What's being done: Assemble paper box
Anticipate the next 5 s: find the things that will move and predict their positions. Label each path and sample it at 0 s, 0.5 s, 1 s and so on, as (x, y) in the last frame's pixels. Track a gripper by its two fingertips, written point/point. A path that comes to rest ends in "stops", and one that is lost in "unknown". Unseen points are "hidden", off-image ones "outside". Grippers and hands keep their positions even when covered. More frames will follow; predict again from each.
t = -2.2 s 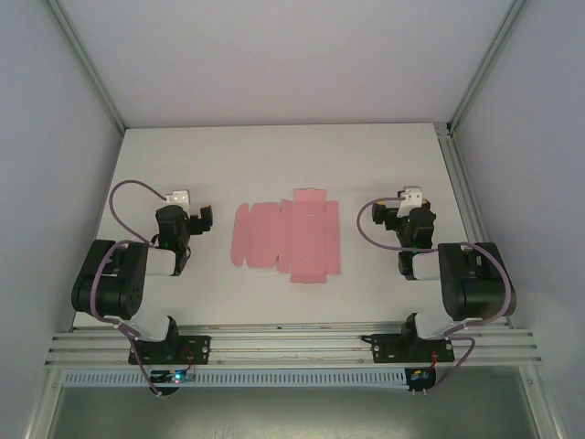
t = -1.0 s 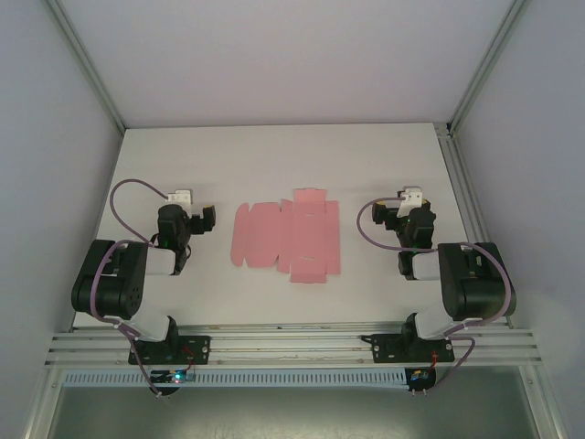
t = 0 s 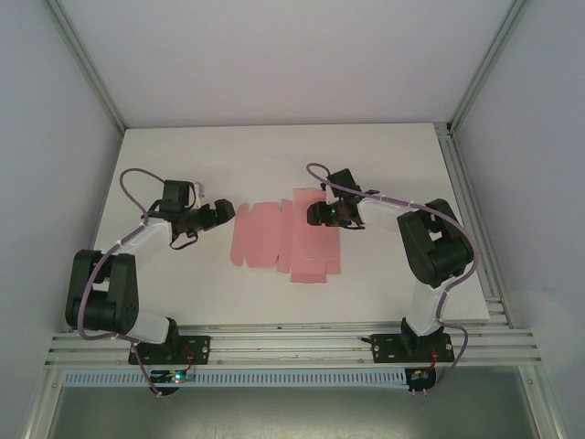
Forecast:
pink paper box: (289, 235) (288, 225) (287, 223) (287, 223) (287, 223) (287, 221) (289, 215) (287, 215) (285, 219) stops
robot's left gripper: (207, 222)/(231, 211) (232, 227)/(253, 215) (227, 222)/(250, 211) (221, 249)/(247, 237) (225, 248)/(246, 231) (236, 240)/(253, 225) (236, 236)/(250, 221) (240, 210)/(248, 203) (225, 225)/(239, 214) (222, 242)/(233, 229) (231, 237)/(234, 232)

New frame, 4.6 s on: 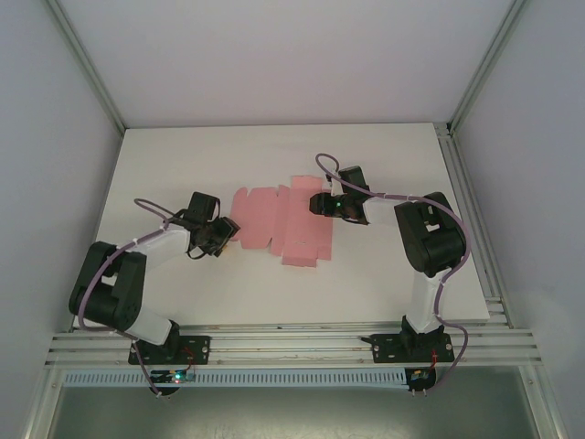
pink paper box: (285, 219) (283, 219) (282, 216) (287, 216) (307, 220) (303, 191) (301, 167) (294, 158) (294, 164) (306, 185) (300, 203)
robot's left gripper: (227, 243)/(236, 230) (231, 233)/(231, 233) (231, 199)/(231, 199) (248, 217)/(248, 217) (250, 212)/(250, 213) (238, 192)/(238, 193) (229, 170)/(229, 171) (217, 161)/(217, 161) (193, 171)/(218, 176) (207, 159)/(239, 180) (273, 162)/(285, 198)
robot's right gripper: (311, 206)/(322, 207) (311, 206)/(321, 207) (313, 215)/(329, 216) (326, 198)/(343, 177) (327, 202)/(338, 180) (348, 194)/(360, 182) (334, 184)/(338, 173) (329, 176)/(330, 172) (325, 169)/(326, 169) (337, 178)/(337, 177) (323, 187)/(323, 187)

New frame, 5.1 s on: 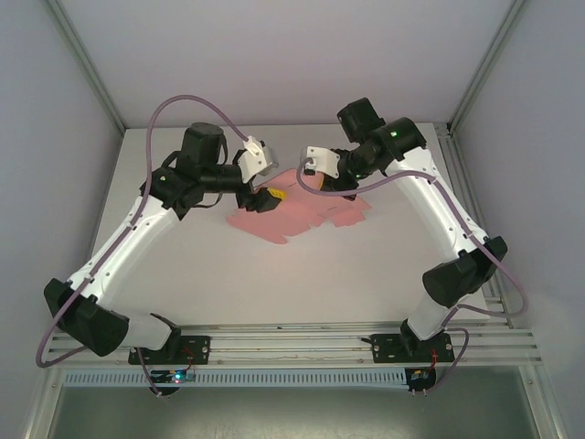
pink paper box: (298, 207) (297, 218) (300, 224) (294, 234) (298, 239) (300, 240) (298, 241) (292, 240) (293, 237) (298, 219) (287, 213)
robot's left gripper: (277, 167)/(285, 194) (273, 184)/(274, 184) (268, 185)/(268, 186) (237, 206)/(260, 216) (199, 206)/(231, 206) (211, 190)/(241, 190) (239, 196)/(263, 205) (249, 196)/(272, 207) (257, 191)/(282, 199) (210, 198)/(240, 193) (203, 215)/(226, 201)
robot's right gripper: (321, 187)/(321, 186) (327, 195)/(328, 183) (327, 190)/(327, 190) (311, 195)/(311, 195) (306, 201)/(306, 201) (304, 205)/(304, 205) (306, 203)/(306, 202) (305, 202)/(305, 202) (312, 199)/(312, 199) (310, 188)/(310, 188) (311, 180)/(312, 180)

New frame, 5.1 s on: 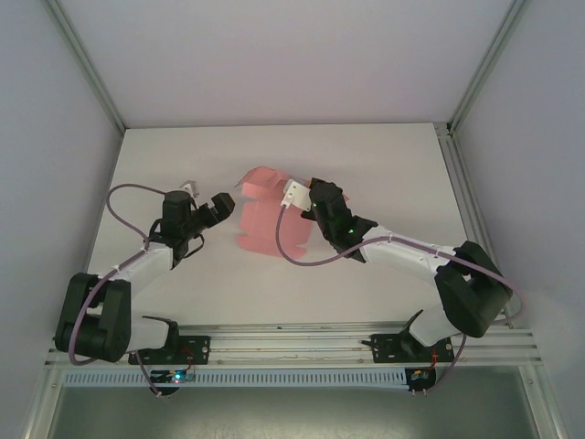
pink paper box: (284, 211) (286, 217) (284, 219) (280, 217) (280, 213) (279, 213) (277, 210) (289, 220) (300, 230) stops
robot's left gripper: (207, 211)/(229, 198) (235, 204)/(252, 195) (249, 205)/(264, 198) (225, 192)/(248, 189) (223, 204)/(235, 203) (259, 193)/(264, 193) (273, 190)/(277, 191) (259, 196)/(276, 200) (189, 212)/(218, 200) (225, 214)/(245, 208) (256, 209)/(268, 210)
robot's right gripper: (310, 181)/(311, 181) (317, 185)/(317, 184) (319, 187)/(319, 187) (319, 185)/(319, 185) (315, 182)/(315, 182) (314, 186)/(315, 185) (311, 189)/(311, 188) (311, 189)/(311, 189) (305, 194)/(305, 194) stops

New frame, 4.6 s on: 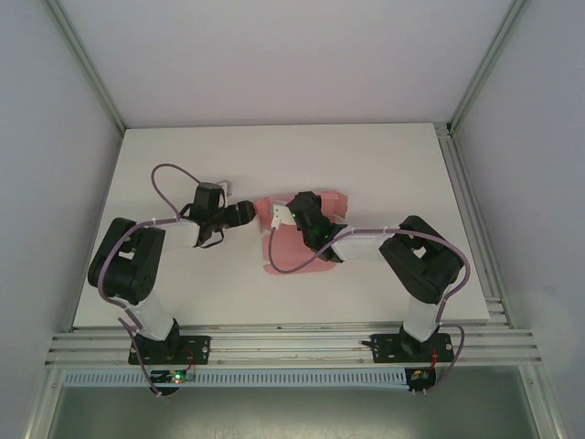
robot's left gripper: (234, 212)/(252, 207) (260, 210)/(271, 211) (263, 222)/(274, 224) (273, 217)/(282, 221) (276, 212)/(283, 215) (275, 209)/(276, 209) stops
robot's right gripper: (303, 194)/(303, 194) (305, 195)/(305, 194) (307, 196)/(307, 196) (308, 197)/(308, 197) (309, 198)/(309, 198) (307, 204)/(311, 193) (310, 207)/(330, 179) (295, 169)/(319, 154) (288, 194)/(308, 187) (285, 194)/(305, 186) (299, 185)/(324, 180)

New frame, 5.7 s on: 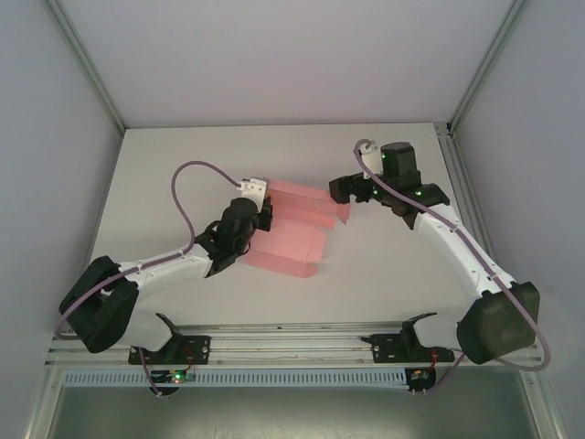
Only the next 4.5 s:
pink paper box: (293, 226) (291, 229) (289, 231) (292, 224) (272, 186) (276, 192) (277, 192) (278, 193) (282, 196) (286, 202)
robot's left gripper: (264, 193)/(265, 194) (261, 198)/(262, 198) (261, 198)/(263, 198) (262, 197)/(263, 198) (236, 176)/(237, 176) (243, 181)/(244, 180) (246, 178)/(247, 178) (250, 181)/(251, 180) (253, 183)/(254, 183) (260, 184)/(261, 184)
robot's right gripper: (333, 183)/(362, 174) (325, 200)/(352, 187) (325, 204)/(351, 190) (308, 193)/(336, 178) (350, 185)/(382, 179) (323, 180)/(337, 179) (326, 187)/(346, 180) (310, 183)/(328, 177) (305, 179)/(324, 171) (311, 181)/(333, 171)

